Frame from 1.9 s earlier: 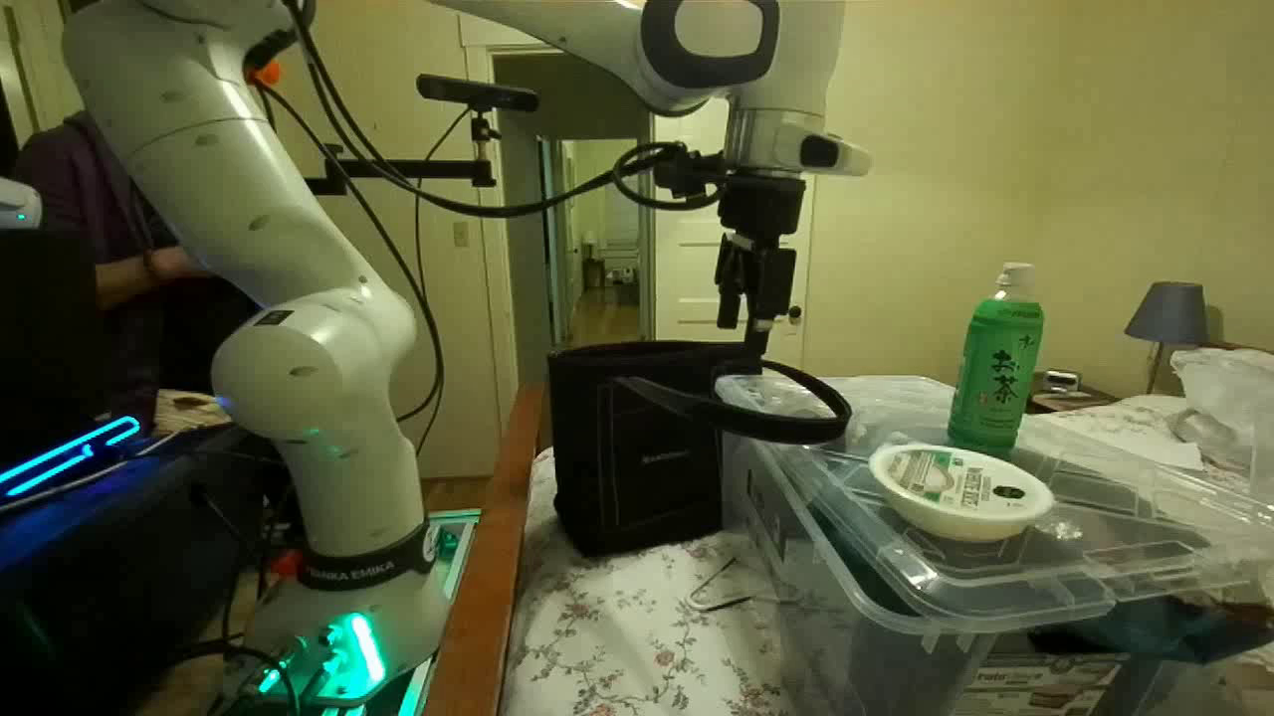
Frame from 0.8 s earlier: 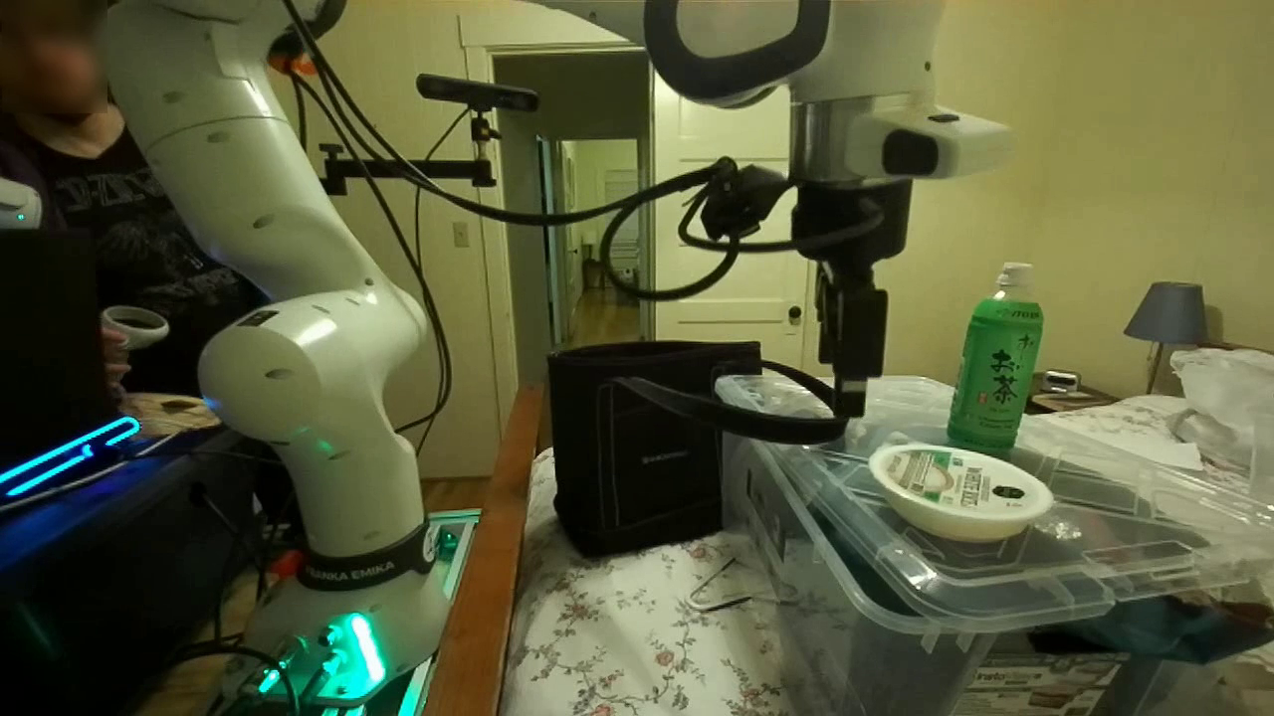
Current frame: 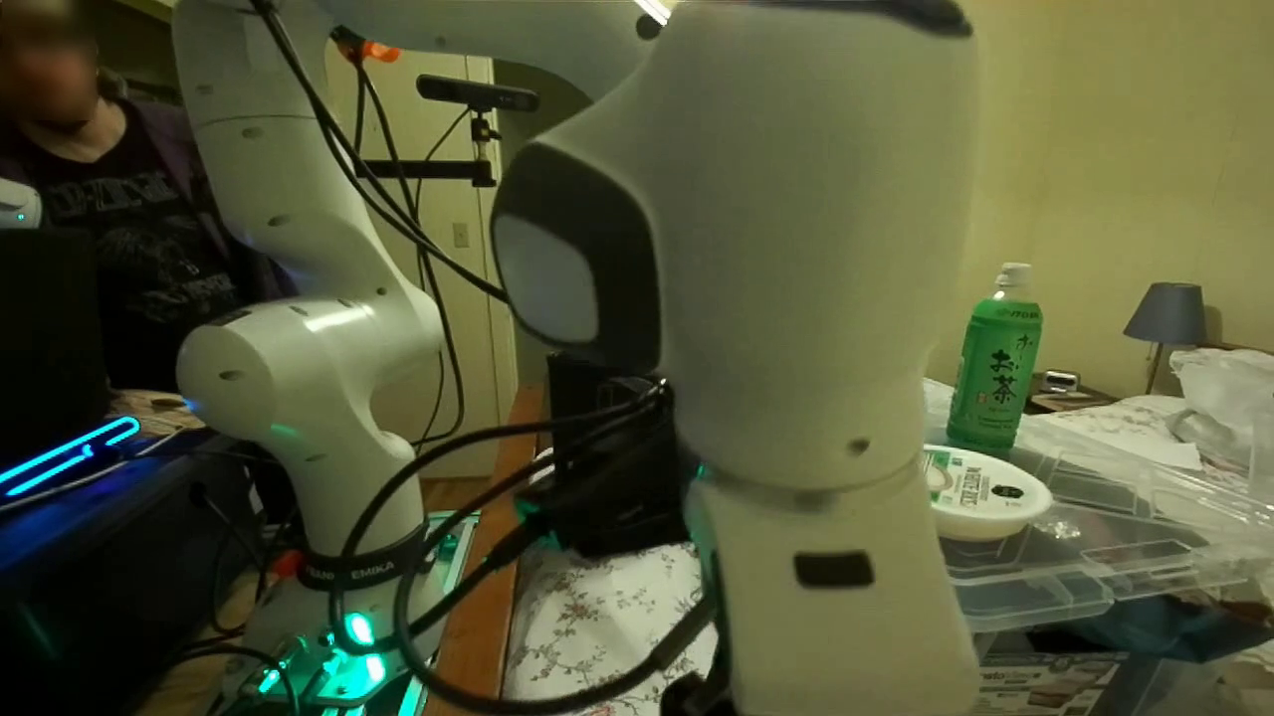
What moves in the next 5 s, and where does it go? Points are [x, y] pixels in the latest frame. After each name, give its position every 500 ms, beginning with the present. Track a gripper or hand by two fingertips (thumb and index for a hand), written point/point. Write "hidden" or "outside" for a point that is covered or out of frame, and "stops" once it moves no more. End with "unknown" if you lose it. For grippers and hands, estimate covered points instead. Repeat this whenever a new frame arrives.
human hand on the left: outside [171, 332]/[191, 342] outside outside outside outside outside outside outside outside [155, 375]/[169, 393]
gripper: outside/[809, 671] outside/[803, 701] outside outside outside outside outside outside outside outside outside

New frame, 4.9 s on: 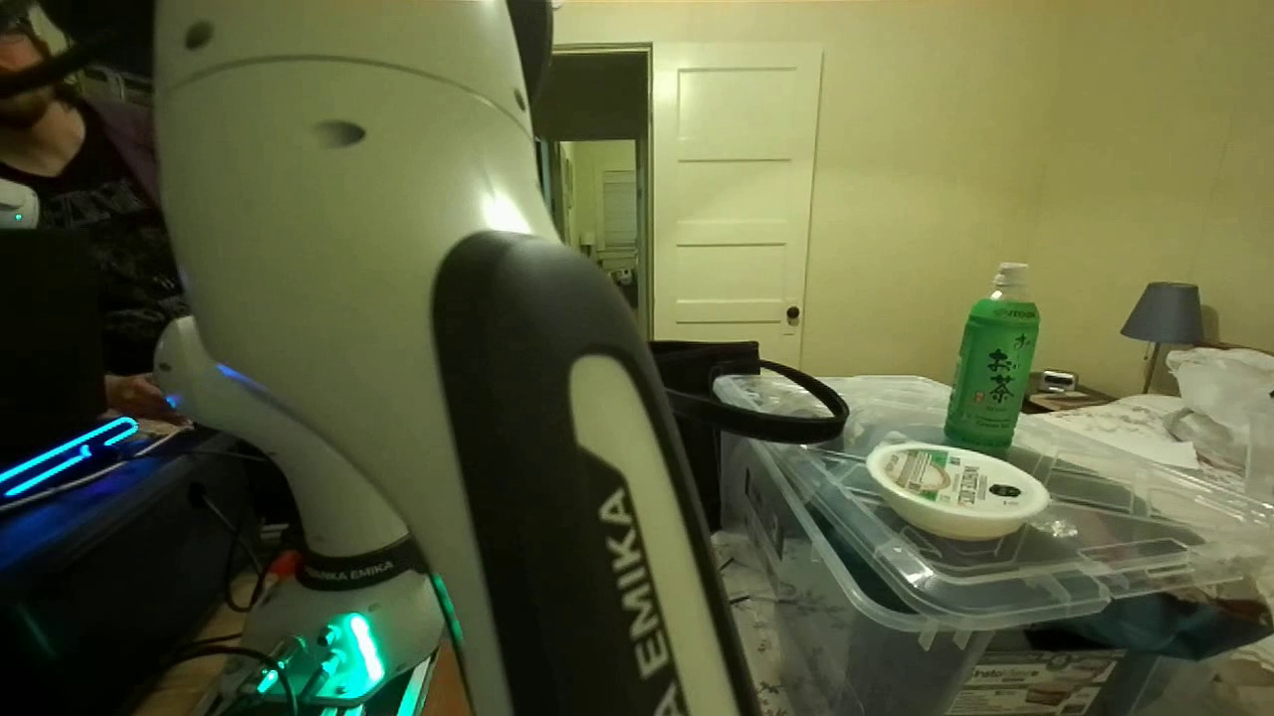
human hand on the left: [155, 376]/[169, 394] [155, 372]/[169, 390] [156, 370]/[170, 388] [157, 368]/[171, 386] [157, 369]/[172, 387] [160, 379]/[178, 398] [166, 386]/[184, 406] [171, 395]/[189, 415] [185, 361]/[201, 379] stops

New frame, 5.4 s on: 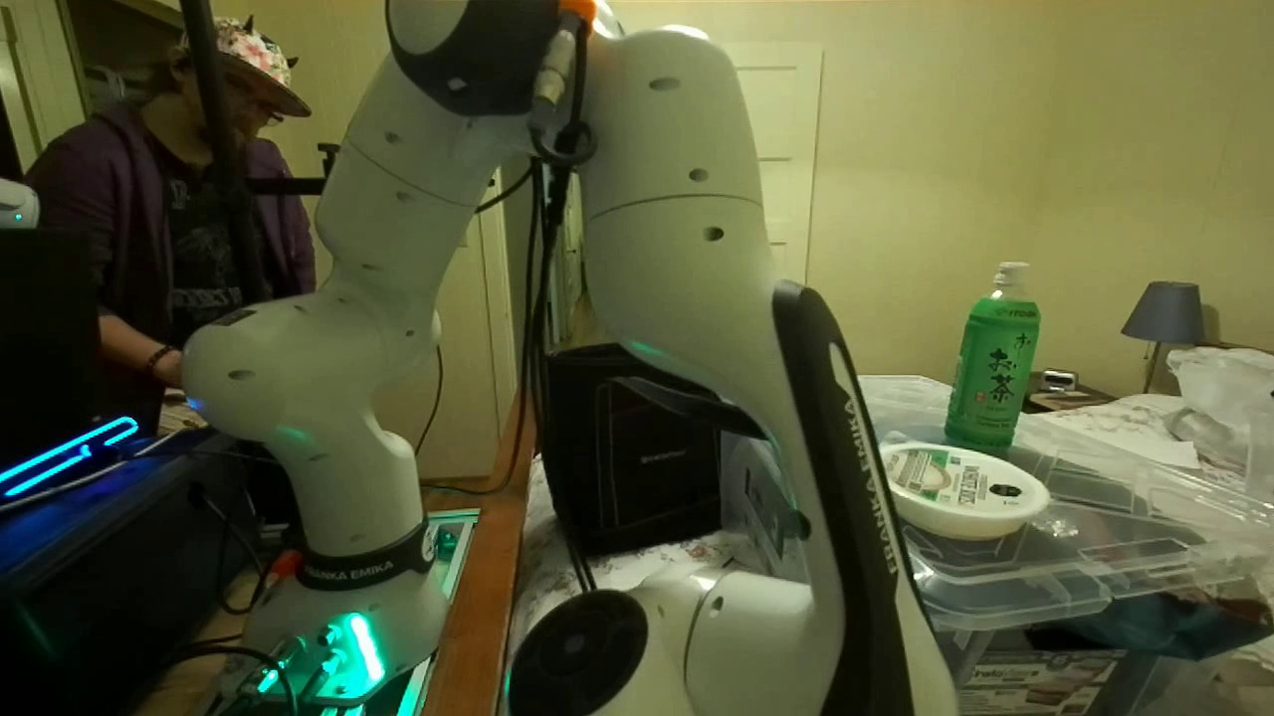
human hand on the left: [195, 358]/[209, 378] [203, 356]/[216, 374] [216, 350]/[230, 368] [219, 342]/[233, 360] [220, 324]/[234, 340] [213, 302]/[230, 317] [201, 314]/[219, 329] [204, 328]/[220, 343] [208, 337]/[222, 353] [218, 330]/[233, 346] outside

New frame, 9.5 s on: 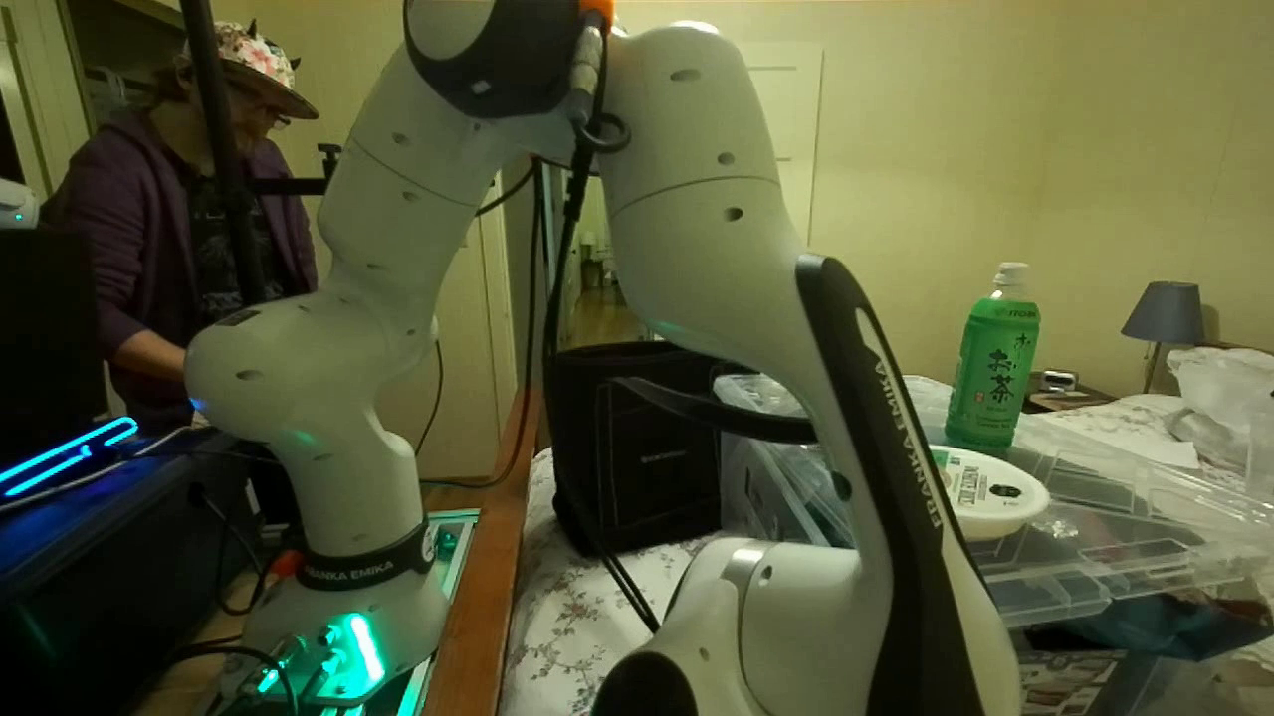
white upside-down rice bowl: hidden hidden hidden hidden hidden [707, 714] [679, 603] [649, 483] [691, 419] [796, 404] [901, 388]
human hand on the left: outside outside outside [219, 288]/[243, 308] [183, 263]/[207, 284] [170, 227]/[203, 251] [199, 231]/[225, 252] [230, 238]/[250, 257] [246, 246]/[262, 263] [248, 256]/[264, 273] [250, 266]/[266, 282]
gripper: outside outside outside outside outside outside [549, 651]/[584, 613] [558, 503]/[585, 467] [652, 429]/[672, 393] [756, 402]/[767, 365] [852, 414]/[857, 372]

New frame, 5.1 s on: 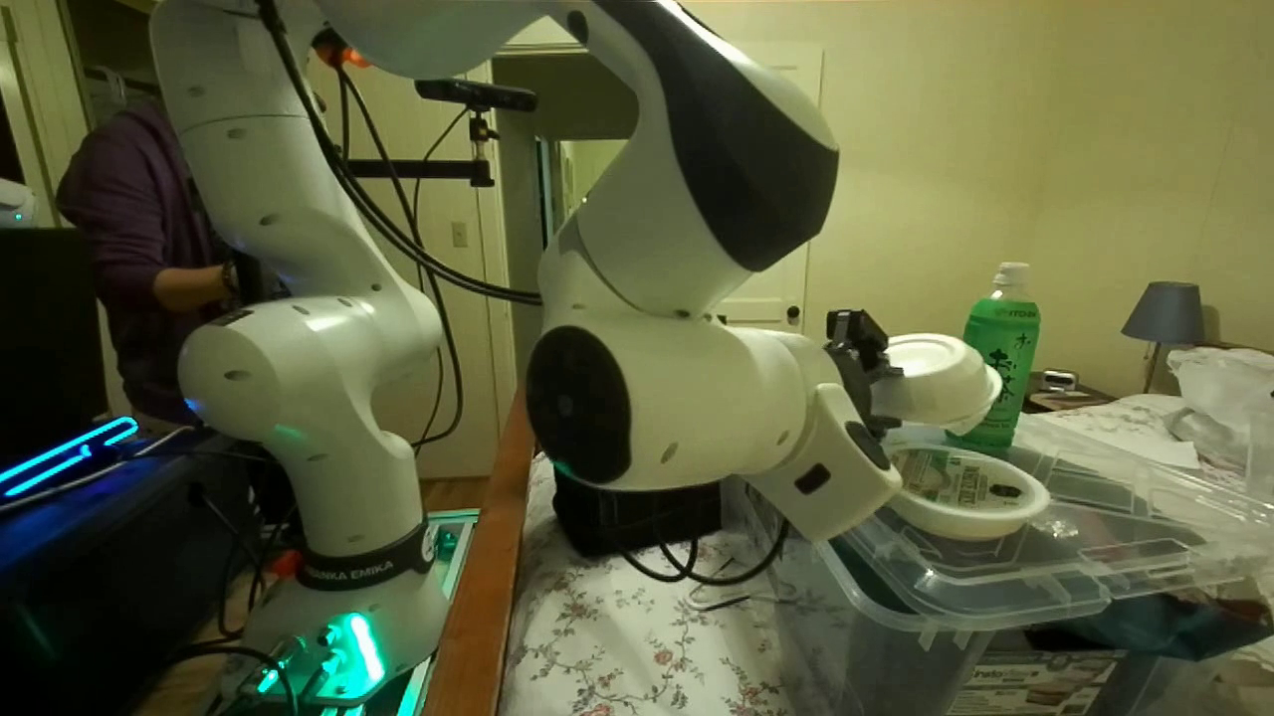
white upside-down rice bowl: [930, 384] [1001, 445] [1008, 496] [1065, 547] [1066, 548] [1067, 549] [1067, 549] [1067, 549] [1067, 548] [1050, 529] [1002, 503]
white rice bowl with printed label: [959, 491] [959, 492] [953, 506] [940, 511] [939, 511] [938, 511] [938, 511] [938, 511] hidden hidden hidden
human hand on the left: [251, 268]/[267, 284] [252, 266]/[268, 282] [260, 252]/[275, 268] [251, 237]/[267, 253] [254, 248]/[270, 264] [258, 259]/[274, 275] [262, 278]/[277, 294] [268, 300]/[282, 316] [284, 291]/[300, 305] [296, 268]/[310, 284] [292, 267]/[306, 283]
gripper: [880, 424]/[883, 380] [945, 487]/[950, 437] [940, 525]/[950, 463] [926, 530]/[941, 424] [918, 526]/[931, 421] [899, 441]/[896, 343] [1012, 450]/[980, 334] [1139, 560]/[1087, 429] [1131, 641]/[1088, 513] [1094, 604]/[1055, 489] [1013, 561]/[977, 461]

